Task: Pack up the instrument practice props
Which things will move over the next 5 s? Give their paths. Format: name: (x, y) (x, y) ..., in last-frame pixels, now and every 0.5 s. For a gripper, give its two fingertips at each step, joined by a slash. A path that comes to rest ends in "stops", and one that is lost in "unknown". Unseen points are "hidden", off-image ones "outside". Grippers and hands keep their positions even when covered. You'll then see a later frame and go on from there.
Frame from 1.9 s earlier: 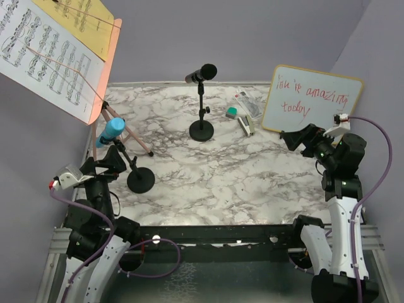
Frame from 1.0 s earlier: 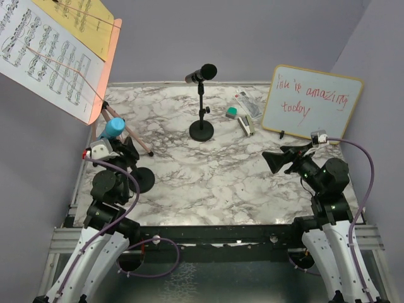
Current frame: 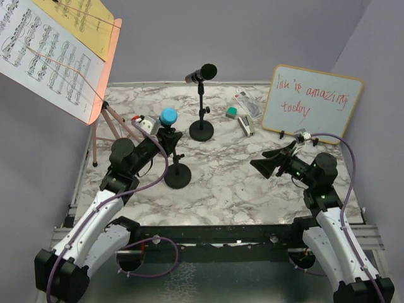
blue microphone on black stand: (174, 151) (205, 157) (209, 156) (209, 158) (208, 159) (206, 160) (206, 160) (210, 155) stops
robot's left gripper: (177, 129)/(182, 133) (212, 136)/(215, 141) (220, 135)/(224, 140) (216, 137)/(220, 142) (216, 138)/(219, 143) (207, 141)/(216, 150) (204, 149)/(212, 155) (216, 148)/(217, 149) (219, 151)/(219, 152) stops
robot's right gripper: (252, 160)/(262, 153) (233, 165)/(240, 167) (221, 153)/(227, 162) (215, 160)/(219, 167) (215, 163)/(217, 167) (214, 164)/(215, 167) (213, 164)/(215, 167) (214, 161)/(218, 163) (224, 167)/(230, 159) (223, 169)/(227, 158) (218, 171)/(220, 164)

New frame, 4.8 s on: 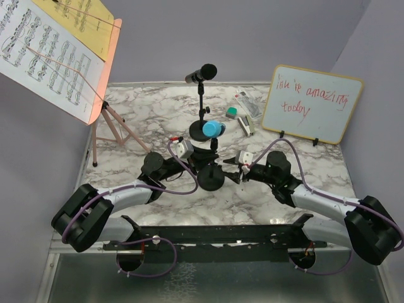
blue microphone on black stand: (212, 156) (212, 155) (211, 155) (211, 154) (211, 154) (210, 153) (209, 150) (207, 145) (205, 145) (206, 148) (206, 149)
robot's left gripper: (218, 153)/(218, 154) (217, 152)/(217, 153) (217, 151)/(217, 152) (216, 151)/(217, 152) (216, 151)/(217, 152) (216, 150)/(216, 151) (214, 146)/(215, 146) (210, 138)/(211, 139) (210, 140)/(211, 141) (211, 144)/(212, 144) (209, 145)/(210, 146)
robot's right gripper: (219, 172)/(222, 161) (218, 169)/(219, 163) (216, 170)/(218, 160) (217, 173)/(220, 158) (215, 167)/(216, 161) (216, 166)/(217, 162) (217, 160)/(217, 157) (213, 152)/(213, 150) (208, 163)/(212, 146) (219, 151)/(233, 144) (211, 156)/(217, 160)

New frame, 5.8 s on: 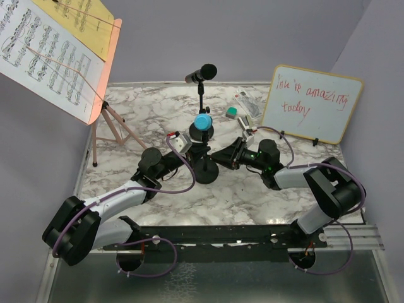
robot's right gripper: (212, 155)/(213, 159) (211, 159)/(211, 159) (212, 158)/(212, 158) (211, 155)/(211, 154) (217, 152)/(217, 151) (217, 154)/(225, 141) (212, 142)/(223, 144) (210, 149)/(216, 155) (208, 152)/(211, 157) (209, 153)/(211, 159) (212, 149)/(214, 157)

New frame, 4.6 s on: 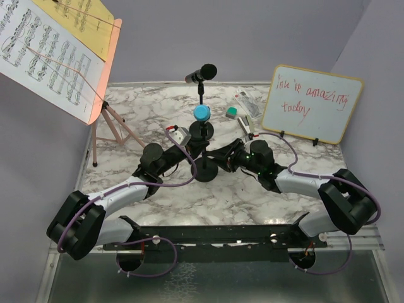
robot's right gripper: (209, 152)/(211, 159) (212, 150)/(214, 157) (210, 150)/(211, 155) (207, 150)/(209, 153) (206, 154)/(208, 150) (208, 155)/(209, 151) (208, 154)/(207, 151) (210, 161)/(209, 152) (211, 161)/(211, 151) (209, 152)/(209, 151) (210, 151)/(209, 151)

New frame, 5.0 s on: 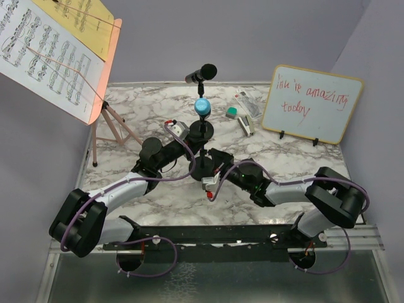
robot's right gripper: (210, 151)/(209, 151) (213, 157)/(216, 146) (212, 148)/(221, 141) (209, 148)/(212, 150) (209, 152)/(209, 153) (210, 153)/(210, 153) (212, 154)/(213, 152) (207, 152)/(207, 150) (208, 152)/(209, 147) (207, 154)/(220, 136) (208, 146)/(220, 139)

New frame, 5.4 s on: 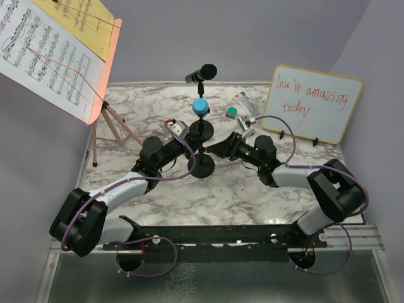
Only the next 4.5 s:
robot's right gripper: (208, 147)/(213, 148) (207, 151)/(207, 152) (206, 150)/(206, 150) (203, 148)/(204, 147) (203, 144)/(203, 143) (207, 146)/(208, 143) (209, 153)/(218, 139) (201, 140)/(214, 126) (194, 132)/(207, 121) (197, 128)/(200, 125)

